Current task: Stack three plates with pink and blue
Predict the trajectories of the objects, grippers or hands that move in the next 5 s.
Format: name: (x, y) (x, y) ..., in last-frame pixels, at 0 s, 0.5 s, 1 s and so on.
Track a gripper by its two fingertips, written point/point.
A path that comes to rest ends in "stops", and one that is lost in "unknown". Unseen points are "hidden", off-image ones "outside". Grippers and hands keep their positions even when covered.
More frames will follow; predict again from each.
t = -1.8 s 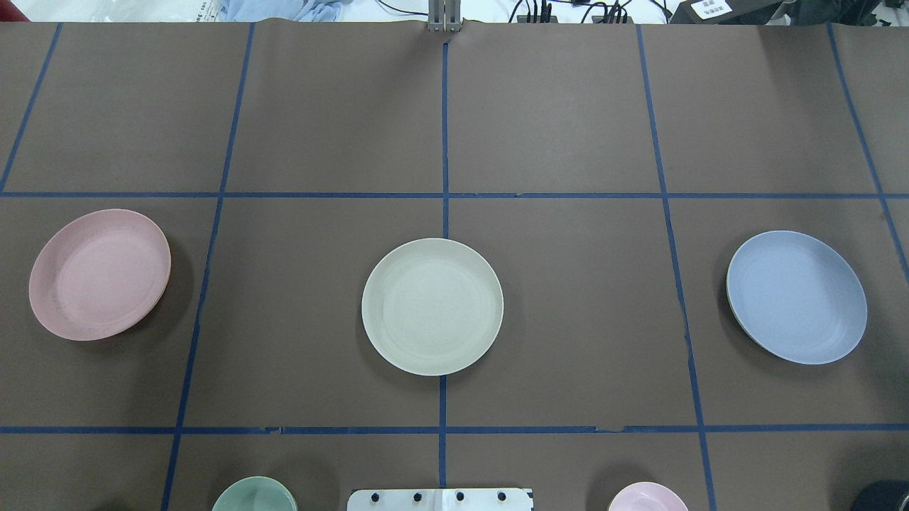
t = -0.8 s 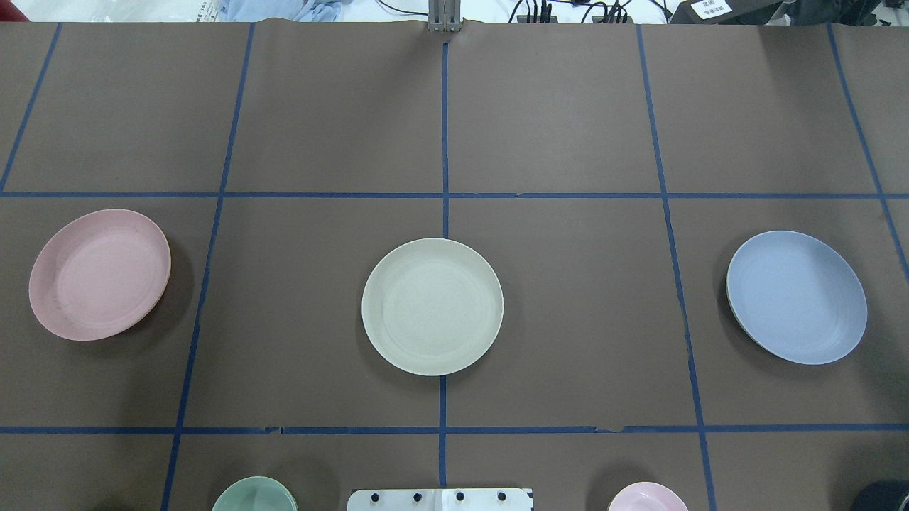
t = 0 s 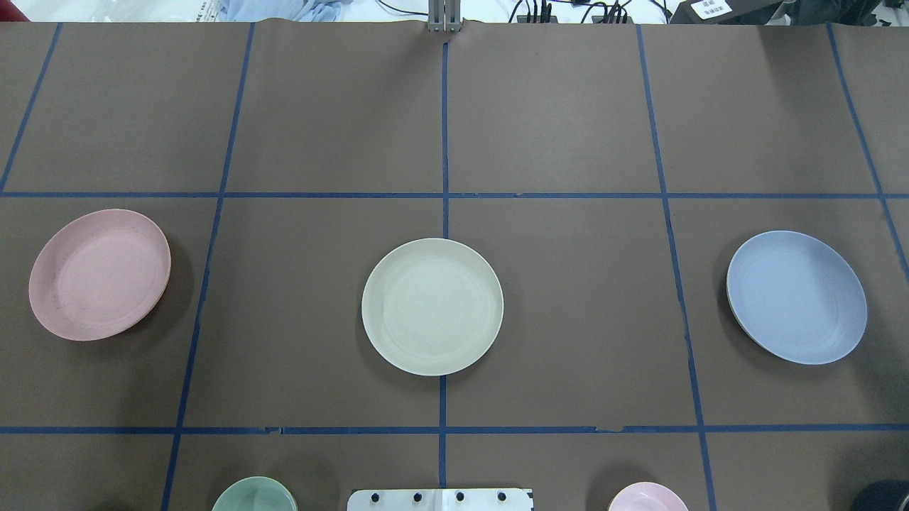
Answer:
pink plate: (99, 274) (99, 274) (99, 274) (99, 274) (99, 274) (108, 273) (132, 262) (219, 232) (343, 260) (414, 292) (432, 305)
robot's left gripper: outside outside outside outside/(24, 251) (16, 253)/(53, 264) (39, 261)/(51, 263) (67, 258)/(69, 259) (145, 222)/(147, 221) (282, 270)/(284, 270) (349, 296)/(351, 296) (354, 297)/(376, 294)
robot's right gripper: outside outside outside outside outside outside outside (866, 200)/outside (859, 198)/(902, 193) (858, 199)/(902, 194) (849, 202)/(893, 197)

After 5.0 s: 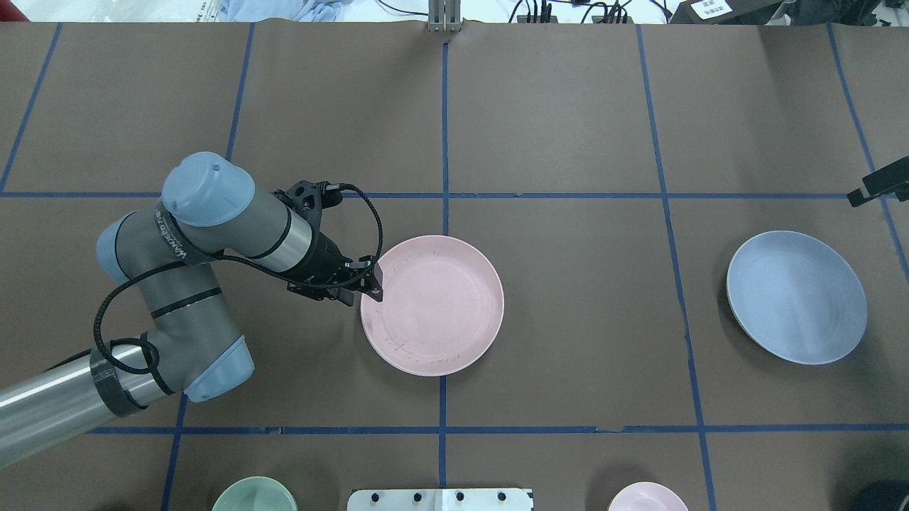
blue plate: (797, 297) (797, 297) (797, 297) (797, 297) (786, 294) (759, 284) (663, 248) (569, 257) (475, 291) (425, 306) (434, 300)
robot's left gripper: (356, 298)/(375, 295) (330, 277)/(377, 268) (328, 270)/(376, 261) (328, 269)/(375, 259) (327, 268)/(375, 258) (327, 267)/(375, 258) (326, 265)/(373, 256) (305, 236)/(352, 224) (250, 195)/(296, 181) (243, 190)/(288, 175) (243, 190)/(289, 175)
robot's right gripper: (851, 202)/(894, 197) (821, 232)/(868, 227) (842, 272)/(887, 265) (834, 283)/(862, 279) (829, 280)/(836, 279) (814, 269)/(817, 269) (745, 245)/(747, 245) (577, 263)/(579, 264) (489, 311)/(492, 312) (489, 319)/(492, 320) (496, 304)/(500, 306)

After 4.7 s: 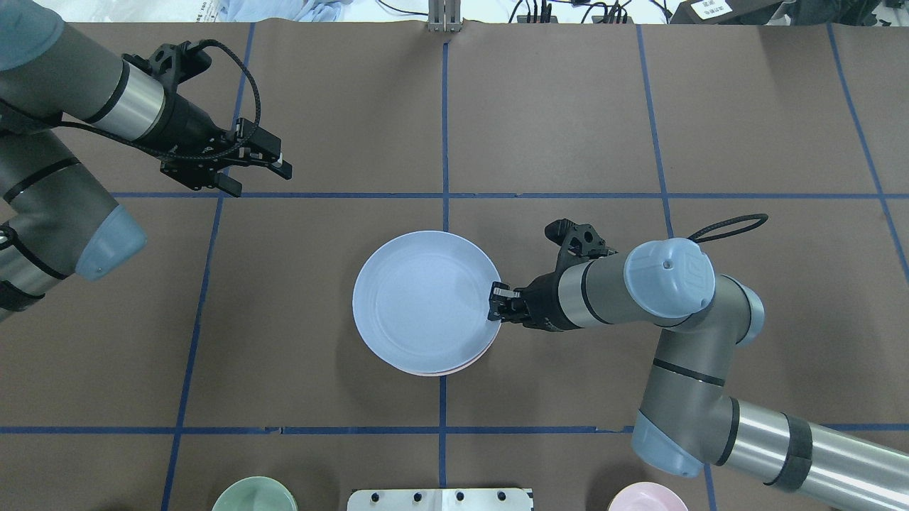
robot's left gripper: (243, 190)/(288, 175) (243, 190)/(289, 175) (227, 190)/(273, 178) (125, 174)/(167, 176) outside/(16, 164) outside outside outside outside outside outside
robot's right gripper: (492, 313)/(495, 314) (496, 299)/(508, 304) (554, 266)/(594, 286) (699, 226)/(745, 235) (844, 179)/(895, 174) outside outside outside outside outside outside

